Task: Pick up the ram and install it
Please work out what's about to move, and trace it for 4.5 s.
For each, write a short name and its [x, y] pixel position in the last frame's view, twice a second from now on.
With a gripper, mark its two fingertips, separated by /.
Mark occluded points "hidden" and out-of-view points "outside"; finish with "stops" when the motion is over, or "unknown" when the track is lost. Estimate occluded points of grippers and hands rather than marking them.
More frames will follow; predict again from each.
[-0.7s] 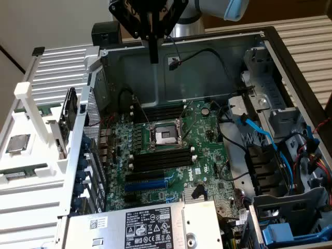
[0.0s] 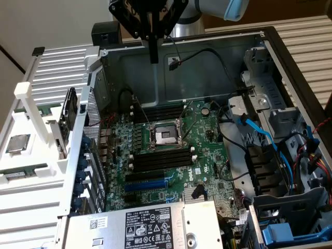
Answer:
black robot gripper: [153, 63]/[156, 63] [152, 63]/[155, 63] [149, 64]/[153, 64] [143, 64]/[146, 64] [137, 65]/[140, 65] [125, 66]/[128, 66] [111, 68]/[115, 68] [98, 69]/[102, 69] [84, 71]/[88, 71] [76, 72]/[80, 72]

